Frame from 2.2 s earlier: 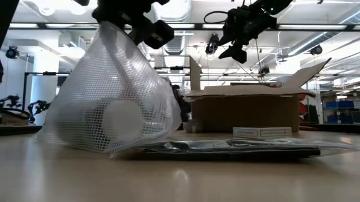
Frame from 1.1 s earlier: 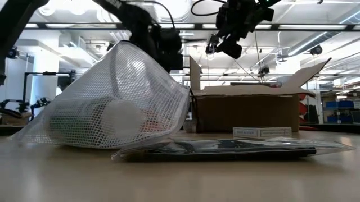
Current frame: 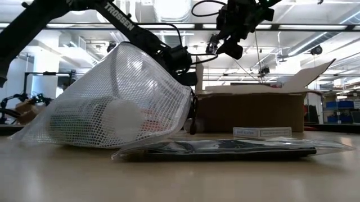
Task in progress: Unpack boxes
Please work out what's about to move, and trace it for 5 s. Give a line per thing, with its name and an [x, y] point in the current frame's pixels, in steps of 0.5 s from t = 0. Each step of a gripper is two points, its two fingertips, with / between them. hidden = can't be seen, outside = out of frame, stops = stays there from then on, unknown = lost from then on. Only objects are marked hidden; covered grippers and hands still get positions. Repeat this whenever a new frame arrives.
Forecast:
white mesh zipper pouch: [110, 104] [110, 104] [110, 104] [110, 104] [110, 104] [110, 104] [104, 101] [104, 103] stops
small speckled pot: [194, 126] [200, 126] [204, 126] [200, 125] [193, 121] hidden hidden hidden [187, 128] stops
clear plastic packet with black contents: [229, 150] [229, 150] [229, 150] [229, 150] [229, 150] [229, 150] [228, 150] [222, 151] [216, 152] stops
robot's left gripper: [191, 120]/[194, 117] [187, 122]/[190, 116] [209, 105]/[214, 99] [206, 131]/[214, 125] [196, 119]/[201, 110] [155, 92]/[148, 73] [130, 76]/[117, 40] [118, 73]/[96, 23] [165, 77]/[154, 50] [226, 96]/[237, 81] [247, 126]/[267, 116]
robot's right gripper: [216, 39]/[216, 51] [216, 39]/[216, 51] [216, 39]/[215, 51] [216, 39]/[215, 51] [215, 39]/[214, 50] [214, 39]/[214, 50] [214, 39]/[214, 50] [214, 38]/[213, 50] [217, 36]/[216, 48] [225, 34]/[225, 45] [227, 34]/[226, 45]

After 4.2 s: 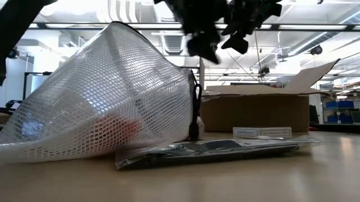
white mesh zipper pouch: [102, 104] [102, 104] [102, 104] [102, 104] [102, 104] [102, 104] [102, 104] [98, 104] [79, 101] [72, 98] [76, 101]
small white carton: [262, 132] [262, 132] [262, 132] [266, 132] [274, 131] [259, 118] hidden hidden hidden hidden hidden
robot's left gripper: [214, 64]/[215, 43] [237, 109]/[251, 96] [248, 127]/[270, 116] [242, 137]/[263, 135] [251, 135]/[267, 133] [233, 123]/[243, 120] [172, 73]/[158, 68] [148, 73]/[125, 65] [116, 71]/[83, 57] [126, 70]/[75, 48] [135, 78]/[100, 62]

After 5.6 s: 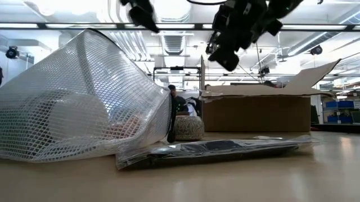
white mesh zipper pouch: [81, 104] [81, 104] [81, 104] [81, 104] [81, 104] [81, 104] [81, 105] [83, 105] [85, 105] [90, 106] [92, 110]
small speckled pot: [187, 128] [187, 128] [188, 128] [191, 126] [184, 115] [164, 93] [145, 83] [138, 86] [128, 84] [126, 87] [133, 121]
clear plastic packet with black contents: [214, 152] [214, 152] [214, 152] [214, 152] [214, 152] [214, 152] [212, 152] [208, 153] [207, 153] stops
robot's left gripper: [159, 30]/[153, 11] [138, 49]/[141, 24] [135, 48]/[138, 23] [133, 47]/[136, 21] [133, 47]/[136, 21] [124, 52]/[127, 27] [93, 48]/[95, 19] [41, 33]/outside [11, 57]/[1, 10] [17, 72]/[10, 32] [24, 71]/[19, 32]
robot's right gripper: [214, 44]/[209, 57] [211, 87]/[205, 96] [185, 105]/[179, 118] [193, 128]/[186, 137] [183, 125]/[180, 132] [153, 75]/[149, 89] [142, 77]/[135, 93] [137, 83]/[133, 95] [134, 94]/[126, 108] [121, 71]/[109, 95] [132, 76]/[125, 97]

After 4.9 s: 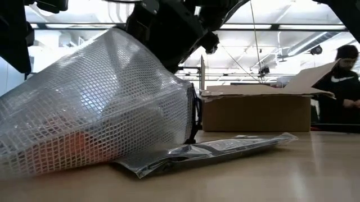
small speckled pot: [133, 120] [134, 123] [135, 125] [135, 125] [135, 125] [135, 125] [132, 119] [138, 120] [143, 123] stops
clear plastic packet with black contents: [205, 153] [205, 153] [205, 153] [205, 153] [205, 153] [205, 153] [200, 149] [240, 140] [244, 119] [203, 96] [176, 91]
robot's left gripper: [24, 71]/[19, 32] [22, 74]/[17, 39] [22, 74]/[17, 40] [21, 74]/[17, 40] [13, 71]/[8, 34] outside outside outside outside outside outside
robot's right gripper: [125, 74]/[116, 96] [194, 85]/[181, 107] [223, 75]/[208, 101] [254, 67]/[240, 91] [269, 106]/[241, 119] [289, 108]/[236, 126] [260, 184]/[225, 176] [295, 156]/[286, 156] [267, 123]/[262, 123] [212, 103]/[210, 103] [179, 95]/[176, 96]

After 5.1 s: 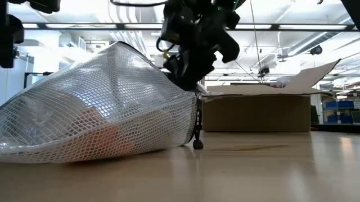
white mesh zipper pouch: [98, 111] [87, 107] [80, 108] [76, 108] [77, 109] stops
small speckled pot: [143, 123] [138, 124] [131, 124] [128, 124] [129, 124] stops
clear plastic packet with black contents: [172, 90] [157, 93] [145, 91] [142, 96] [152, 112] [161, 125] [163, 125] [164, 125] stops
robot's left gripper: [3, 66]/outside [30, 67]/[33, 34] [39, 67]/[45, 35] [40, 67]/[45, 35] [41, 67]/[44, 35] [29, 66]/[30, 31] outside [30, 51]/[30, 25] [36, 71]/[37, 55] [17, 83]/[10, 63] outside
robot's right gripper: [177, 94]/[174, 95] [151, 95]/[148, 95] [132, 98]/[130, 99] [129, 79]/[120, 87] [144, 87]/[138, 93] [189, 120]/[189, 120] [194, 116]/[194, 116] [182, 49]/[182, 49] [210, 84]/[210, 84] [195, 114]/[195, 114] [193, 122]/[193, 122]

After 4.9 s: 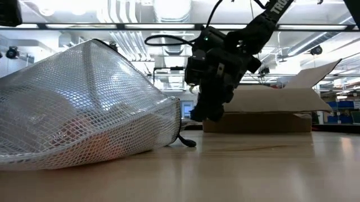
white mesh zipper pouch: [78, 111] [78, 111] [78, 111] [78, 111] [78, 111] [79, 111] [79, 111] [86, 112] [93, 113] [101, 113] [102, 116]
small speckled pot: [131, 125] [131, 125] [131, 125] [131, 125] [131, 125] [132, 125] [132, 125] [137, 126] [144, 126] [151, 127] [146, 130]
robot's right gripper: [192, 121]/[192, 121] [193, 121]/[193, 121] [184, 113]/[184, 113] [192, 125]/[192, 125] [176, 117]/[176, 117] [150, 102]/[150, 102] [158, 116]/[158, 116] [157, 132]/[157, 132] [144, 113]/[144, 113] [172, 135]/[172, 135] [161, 128]/[161, 128]

